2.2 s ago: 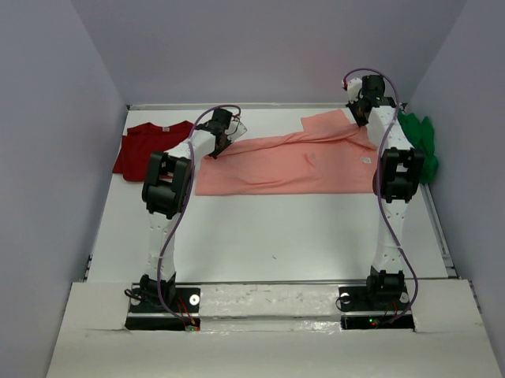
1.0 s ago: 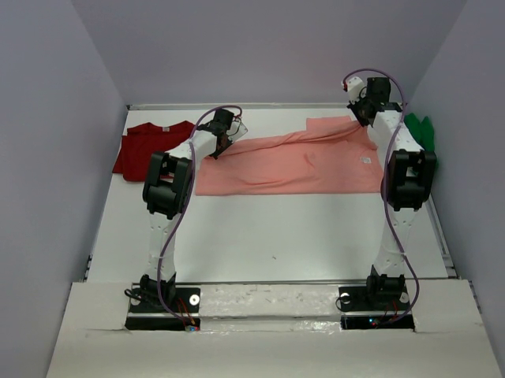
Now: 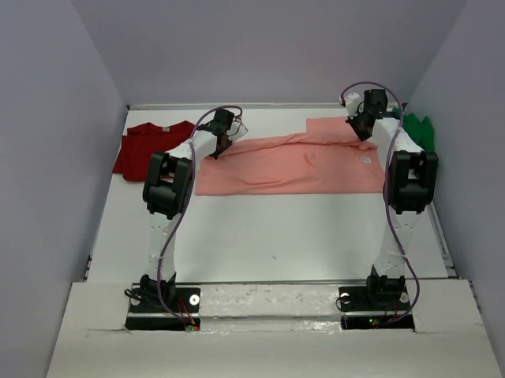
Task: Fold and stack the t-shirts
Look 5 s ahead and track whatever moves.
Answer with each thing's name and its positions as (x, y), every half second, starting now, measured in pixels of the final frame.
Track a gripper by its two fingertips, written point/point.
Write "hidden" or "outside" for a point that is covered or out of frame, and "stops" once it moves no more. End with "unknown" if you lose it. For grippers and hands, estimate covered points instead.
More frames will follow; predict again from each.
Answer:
robot's left gripper: (209, 152)/(209, 152) (207, 150)/(207, 150) (199, 141)/(199, 141) (196, 144)/(196, 144) (195, 138)/(195, 138) (195, 136)/(195, 136) (196, 136)/(196, 136) (196, 136)/(196, 136) (197, 138)/(197, 138) (197, 141)/(197, 141) (197, 144)/(197, 144)
robot's right gripper: (362, 135)/(362, 135) (356, 144)/(356, 144) (358, 146)/(358, 146) (365, 132)/(365, 132) (366, 120)/(366, 120) (363, 113)/(363, 113) (361, 113)/(361, 113) (360, 123)/(360, 123) (367, 110)/(367, 110) (365, 126)/(365, 126) (363, 137)/(363, 137)

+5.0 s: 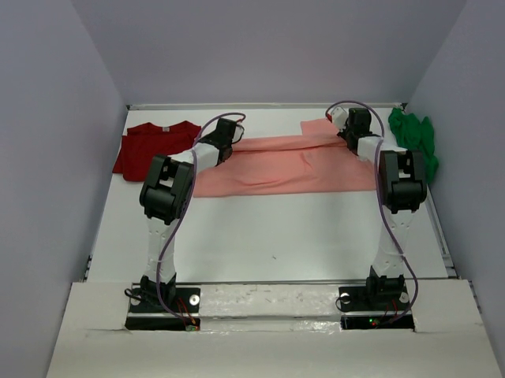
robot's left gripper: (197, 144)/(197, 144) (196, 149)/(196, 150) (187, 139)/(197, 158) (167, 97)/(186, 115) (164, 132)/(185, 146) (165, 134)/(187, 146) (166, 134)/(188, 147) (170, 137)/(191, 150) (176, 138)/(197, 152) stops
robot's right gripper: (363, 137)/(363, 137) (360, 147)/(360, 147) (357, 146)/(366, 139) (361, 101)/(376, 92) (330, 127)/(336, 124) (322, 134)/(330, 131) (311, 129)/(319, 125) (314, 125)/(323, 119) (322, 123)/(330, 118) (327, 124)/(331, 121) (326, 130)/(326, 130)

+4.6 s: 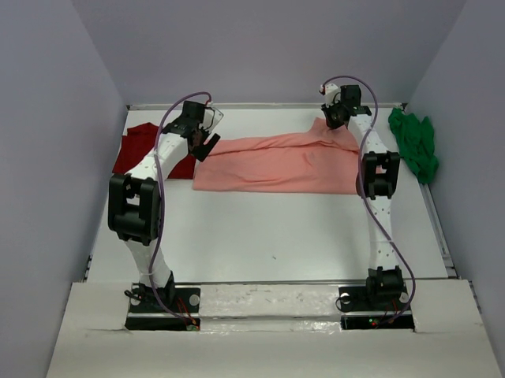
salmon pink t-shirt: (292, 161) (292, 163) (292, 162) (289, 165) (289, 167) (289, 170) stops
robot's left gripper: (178, 139)/(198, 154) (181, 139)/(201, 155) (184, 139)/(203, 155) (183, 136)/(203, 152) (186, 136)/(205, 153) (188, 137)/(207, 154) (191, 138)/(209, 156) stops
robot's right gripper: (326, 125)/(327, 124) (326, 130)/(326, 130) (333, 120)/(333, 120) (331, 145)/(331, 145) (330, 157)/(330, 157) (330, 171)/(330, 171) (319, 198)/(332, 189) (327, 167)/(338, 156) (334, 180)/(343, 172) (334, 170)/(344, 162) (339, 169)/(339, 169)

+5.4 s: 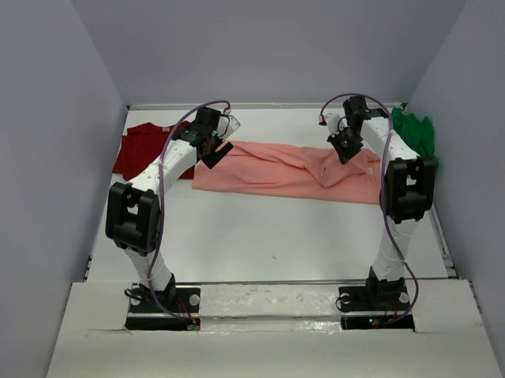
robot's left gripper: (191, 140)/(209, 159) (192, 138)/(210, 156) (196, 138)/(213, 158) (195, 138)/(212, 158) (194, 138)/(211, 157) (194, 138)/(212, 158) (196, 138)/(213, 158) (196, 140)/(212, 160) (198, 142)/(214, 163) stops
robot's right gripper: (342, 163)/(342, 163) (347, 184)/(347, 184) (342, 201)/(355, 189) (336, 175)/(341, 171) (331, 177)/(335, 174) (320, 184)/(323, 182) (312, 190)/(315, 187) (333, 168)/(337, 165) (362, 161)/(367, 159) (374, 160)/(379, 159) (370, 156)/(374, 154)

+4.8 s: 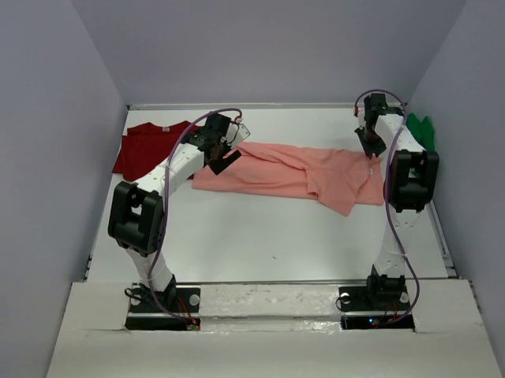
robot's left gripper: (201, 145)/(217, 165) (201, 145)/(216, 165) (201, 146)/(217, 166) (201, 148)/(217, 167) (201, 148)/(217, 168) (200, 148)/(216, 168) (199, 141)/(216, 160) (207, 135)/(213, 141) (203, 141)/(211, 146) (201, 145)/(209, 149) (207, 150)/(208, 151)
robot's right gripper: (372, 158)/(377, 156) (367, 159)/(372, 158) (369, 160)/(369, 160) (371, 150)/(371, 150) (371, 145)/(371, 145) (369, 147)/(373, 145) (364, 142)/(388, 134) (356, 168)/(378, 163) (353, 171)/(372, 167) stops

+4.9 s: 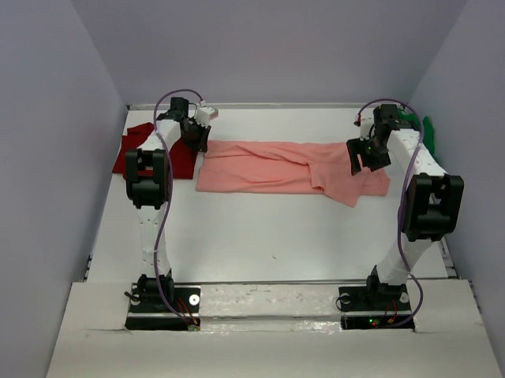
salmon pink t-shirt: (294, 169) (294, 169) (294, 169) (294, 169) (294, 169) (292, 170) (291, 170) (291, 170) (289, 164) (277, 156) (273, 152)
robot's left gripper: (207, 150)/(207, 151) (208, 148)/(208, 148) (207, 141)/(207, 141) (207, 160)/(207, 160) (205, 157)/(205, 157) (199, 161)/(199, 161) (183, 149)/(193, 165) (189, 125)/(199, 136) (184, 126)/(201, 142) (168, 132)/(190, 148) (155, 140)/(179, 153)
robot's right gripper: (352, 174)/(370, 170) (352, 175)/(370, 172) (352, 176)/(370, 172) (352, 178)/(369, 175) (350, 180)/(367, 176) (349, 181)/(366, 178) (349, 183)/(366, 179) (356, 182)/(356, 182) (355, 170)/(355, 170) (338, 145)/(338, 145) (331, 126)/(331, 126)

